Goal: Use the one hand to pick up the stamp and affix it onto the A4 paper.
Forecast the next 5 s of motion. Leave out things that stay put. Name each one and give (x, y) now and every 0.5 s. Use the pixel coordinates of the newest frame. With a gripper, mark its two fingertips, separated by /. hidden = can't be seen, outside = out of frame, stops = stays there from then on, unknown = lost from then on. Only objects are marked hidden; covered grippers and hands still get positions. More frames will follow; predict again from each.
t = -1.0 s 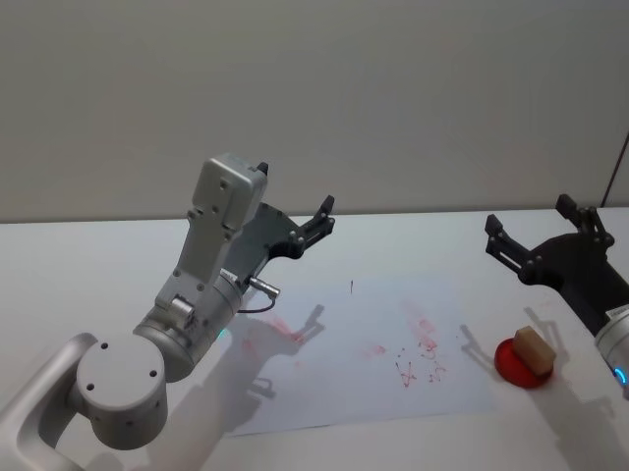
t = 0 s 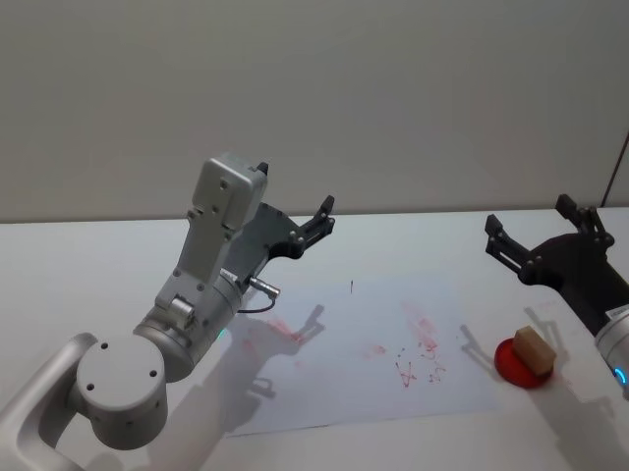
wooden block stamp: (534, 351) (534, 351) (534, 351) (534, 351) (534, 351) (534, 351) (534, 351) (519, 328) (500, 298) (482, 269) (419, 274)
robot's right gripper: (491, 225)/(557, 205) (491, 225)/(557, 205) (520, 252)/(588, 234) (541, 307)/(609, 290) (535, 339)/(600, 321) (520, 354)/(581, 334) (513, 353)/(559, 336) (522, 349)/(543, 341) (519, 328)/(532, 322) (472, 268)/(484, 262) (403, 271)/(414, 264)

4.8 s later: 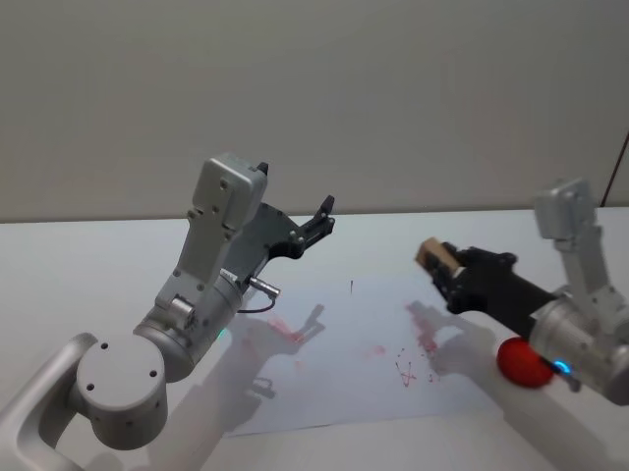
wooden block stamp: (438, 260) (390, 294) (390, 324) (391, 330) (388, 325) (406, 250) (478, 233) (546, 288) (561, 332) (544, 332) (527, 338)
robot's right gripper: (429, 261)/(440, 254) (383, 296)/(393, 289) (382, 324)/(391, 316) (384, 337)/(392, 328) (381, 332)/(390, 324) (392, 249)/(403, 242) (473, 225)/(486, 220) (537, 288)/(551, 283) (552, 332)/(566, 327) (536, 332)/(549, 327) (519, 337)/(531, 331)

